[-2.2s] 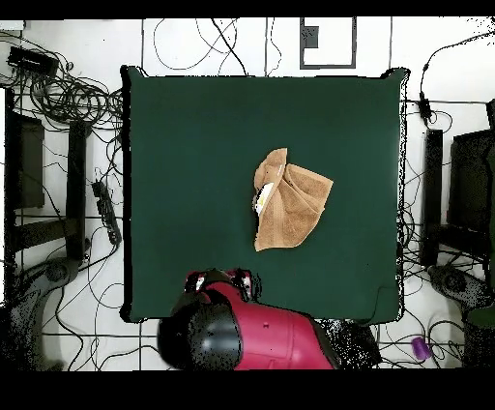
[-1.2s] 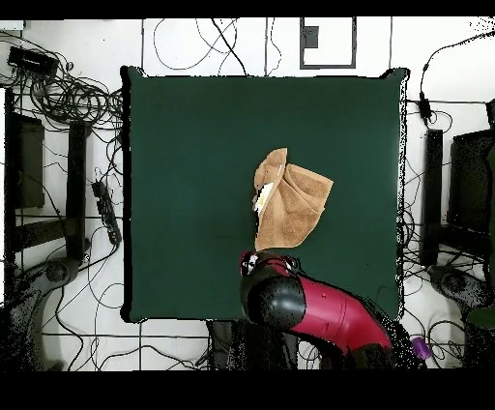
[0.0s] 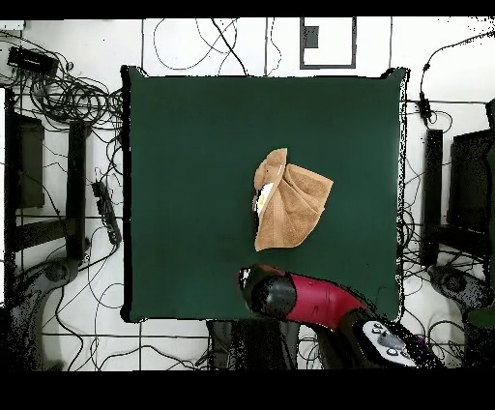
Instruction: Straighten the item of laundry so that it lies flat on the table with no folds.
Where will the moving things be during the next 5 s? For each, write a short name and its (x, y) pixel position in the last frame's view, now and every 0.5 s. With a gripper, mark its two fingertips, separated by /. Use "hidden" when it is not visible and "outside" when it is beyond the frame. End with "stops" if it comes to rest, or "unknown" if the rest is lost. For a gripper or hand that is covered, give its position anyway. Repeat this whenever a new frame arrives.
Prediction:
gripper: (250, 273)/(264, 273) (253, 262)/(267, 262) (260, 246)/(274, 247) (264, 236)/(279, 237) (266, 230)/(281, 230) (259, 230)/(274, 230) (255, 226)/(270, 226) (256, 224)/(271, 224) (257, 220)/(272, 220) (257, 210)/(273, 210) (259, 206)/(275, 206)

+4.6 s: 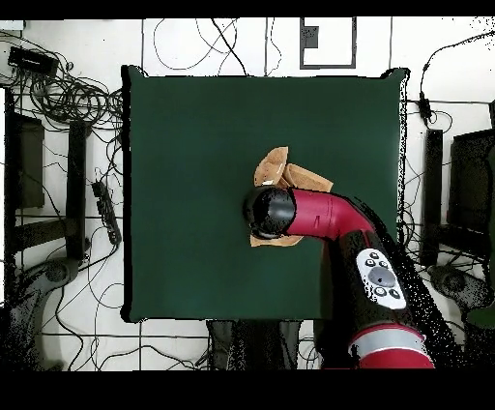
gripper: (258, 209)/(274, 209) (260, 207)/(275, 207) (258, 215)/(273, 215) (255, 218)/(269, 218) (253, 217)/(268, 217) (251, 217)/(266, 217) (247, 218)/(262, 217) (240, 219)/(255, 218) (235, 217)/(250, 216) (242, 218)/(256, 217) (256, 216)/(270, 217)

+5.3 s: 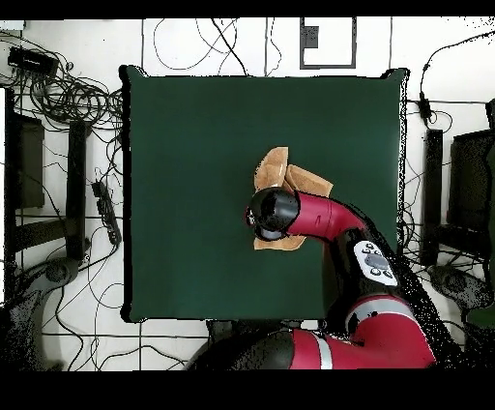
tan towel: (288, 201) (288, 201) (287, 200) (288, 198) (305, 203) (339, 218) (366, 235) (372, 228) (333, 190) (317, 190) (328, 193)
gripper: (257, 219)/(271, 220) (263, 220)/(263, 220) (263, 218)/(263, 218) (266, 213)/(266, 213) (292, 221)/(292, 221) (351, 242)/(351, 242) (409, 269)/(409, 269) (387, 242)/(387, 242) (341, 208)/(341, 208) (341, 213)/(341, 213) (363, 219)/(363, 219)

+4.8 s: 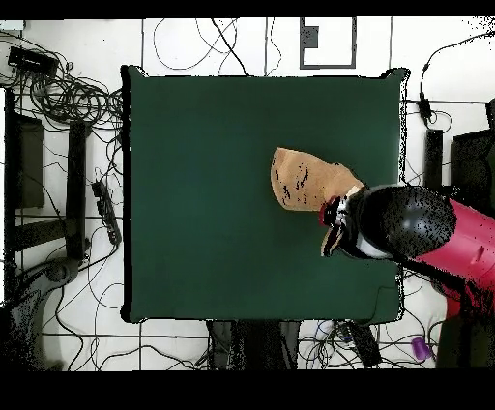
tan towel: (320, 193) (347, 193) (362, 186) (360, 174) (335, 172) (322, 176) (309, 182) (295, 192) (283, 197) (277, 199) (274, 197)
gripper: (350, 217)/(350, 217) (378, 215)/(378, 215) (396, 199)/(396, 199) (395, 191)/(395, 191) (361, 187)/(361, 187) (334, 199)/(334, 199) (312, 212)/(312, 212) (275, 220)/(275, 220) (259, 220)/(259, 220) (259, 218)/(259, 218) (252, 207)/(252, 207)

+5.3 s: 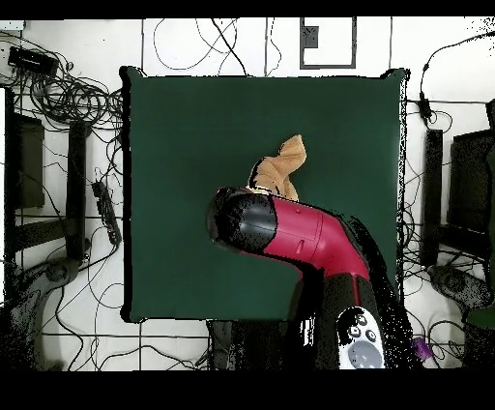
tan towel: (271, 196) (265, 197) (251, 197) (240, 196) (234, 196) stops
gripper: (248, 201)/(248, 201) (238, 204)/(238, 204) (221, 208)/(221, 208) (203, 211)/(203, 211) (195, 208)/(212, 213) (193, 210)/(211, 215) (210, 206)/(227, 212) (282, 205)/(299, 215) (323, 210)/(338, 220) (310, 212)/(325, 220) (298, 212)/(313, 218)

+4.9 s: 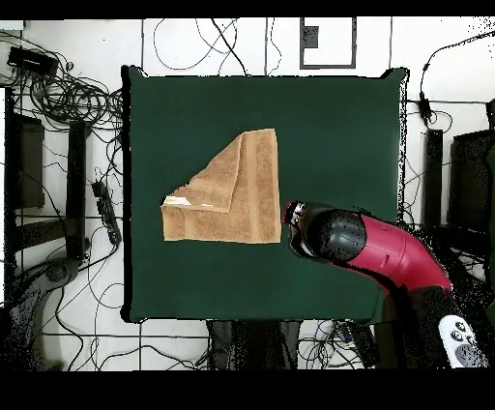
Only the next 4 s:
gripper: (299, 212)/(314, 218) (292, 211)/(308, 217) (272, 206)/(288, 211) (251, 207)/(267, 211) (236, 211)/(252, 214) (234, 216)/(250, 219) (237, 214)/(252, 218) (239, 218)/(256, 223) (239, 212)/(258, 217)

